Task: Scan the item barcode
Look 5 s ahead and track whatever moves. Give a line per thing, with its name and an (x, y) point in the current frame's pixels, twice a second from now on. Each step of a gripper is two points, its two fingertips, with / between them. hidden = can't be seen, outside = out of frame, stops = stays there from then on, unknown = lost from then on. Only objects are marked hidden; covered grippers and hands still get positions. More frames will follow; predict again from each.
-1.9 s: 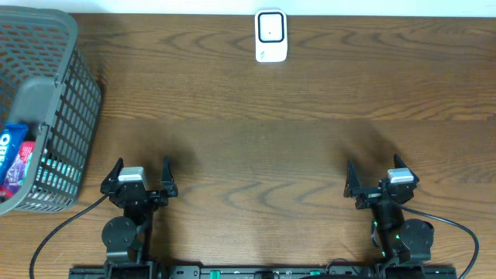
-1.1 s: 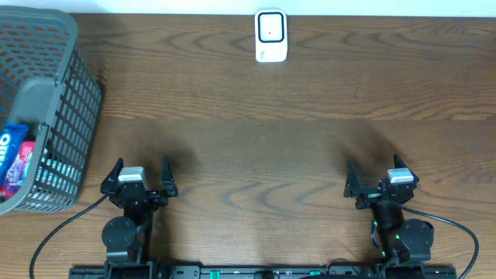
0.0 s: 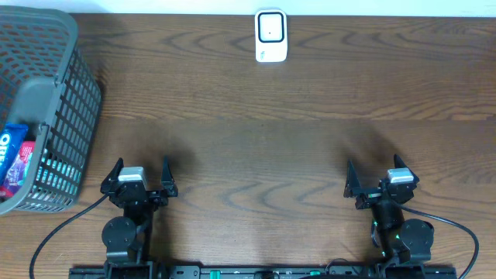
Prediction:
robot's left gripper: (123, 159)/(164, 157) (123, 159)/(164, 157) (122, 157)/(161, 152) (99, 140)/(145, 131) (125, 118)/(168, 117) (127, 135)/(169, 124) (120, 159)/(162, 141) (116, 150)/(158, 132) (111, 140)/(154, 122) (110, 130)/(152, 112) (110, 128)/(152, 110)

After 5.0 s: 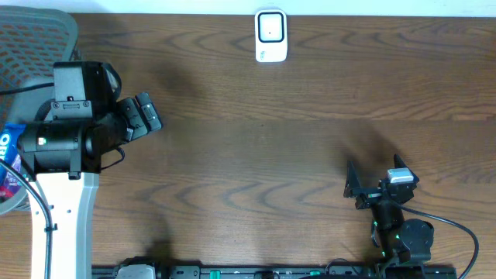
teal wipes packet: hidden hidden hidden hidden (48, 170) (48, 170) (48, 170) (48, 170) (48, 170) (49, 147) (50, 118)
robot's left gripper: (110, 128)/(152, 110) (109, 126)/(152, 108) (93, 93)/(136, 73) (67, 101)/(107, 74) (15, 99)/(49, 61) outside/(18, 72) outside/(3, 107) (20, 168)/(36, 132) (44, 186)/(61, 153) (60, 170)/(63, 165) (2, 117)/(4, 110)

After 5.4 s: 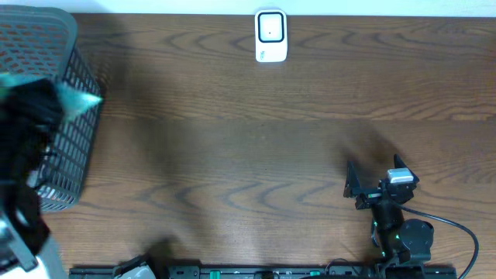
teal wipes packet: (51, 95) (208, 98) (280, 111) (321, 128) stops
purple and red pack: hidden (21, 167) (21, 167) (21, 167) hidden hidden (28, 166) (36, 164) (37, 165) (41, 168) (43, 169)
blue Oreo pack: hidden (9, 150) (9, 150) (9, 150) hidden hidden hidden hidden hidden hidden (26, 153)
grey plastic basket: (42, 107) (42, 107) (42, 107) (42, 107) (42, 107) (42, 107) (47, 107) (53, 106) (53, 107) stops
robot's left gripper: (50, 89)/(54, 83) (232, 92)/(239, 93) (281, 117)/(292, 120) (256, 96)/(286, 103) (58, 69)/(99, 56) (17, 108)/(24, 101) (48, 118)/(49, 116) (56, 112)/(57, 110) (39, 157)/(40, 155) (58, 156)/(59, 154) (14, 122)/(28, 98)

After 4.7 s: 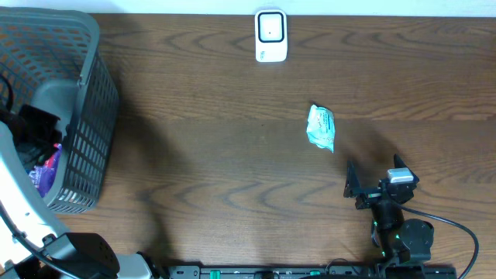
purple and red pack: (43, 169) (43, 169) (43, 169) (41, 167) (41, 137) (17, 103) (157, 60) (250, 91) (265, 117) (275, 124) (277, 125)
robot's left gripper: (55, 145)/(58, 140) outside/(11, 101) (28, 150)/(45, 130) (47, 158)/(54, 152) (57, 139)/(59, 136) (4, 92)/(7, 87) (166, 71)/(170, 71) (254, 96)/(258, 97) (262, 111)/(287, 122) (182, 61)/(227, 65) (73, 89)/(119, 69)

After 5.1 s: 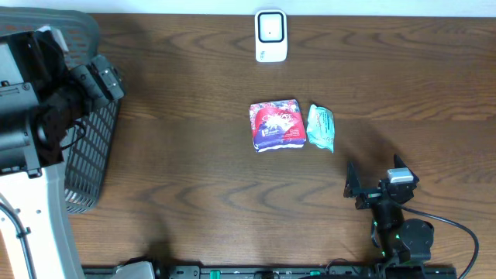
robot's left gripper: (70, 93)/(115, 72) (71, 94)/(116, 73) (71, 94)/(116, 73) (48, 91)/(94, 66) outside/(15, 86) (33, 170)/(60, 134) (44, 188)/(63, 152) (56, 202)/(71, 167) (71, 190)/(72, 186) (53, 146)/(55, 142) (54, 103)/(57, 100)

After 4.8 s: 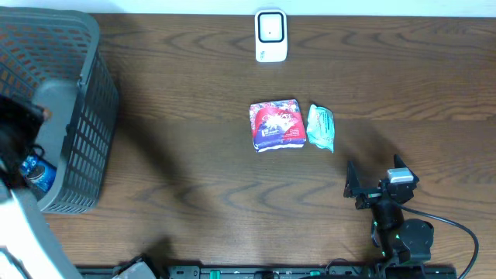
small orange packet: (40, 112) hidden hidden hidden hidden (229, 95) stops
blue Oreo pack: (27, 161) (27, 161) (27, 161) (27, 161) hidden hidden hidden hidden hidden hidden (19, 84)
robot's left gripper: (27, 111)/(29, 107) (135, 94)/(139, 93) (213, 103)/(216, 104) (216, 111)/(242, 115) (166, 60)/(201, 60) outside/(22, 71) (3, 157)/(31, 123) (29, 178)/(54, 151) (36, 178)/(52, 159) (47, 173)/(49, 171) (20, 105)/(21, 102)

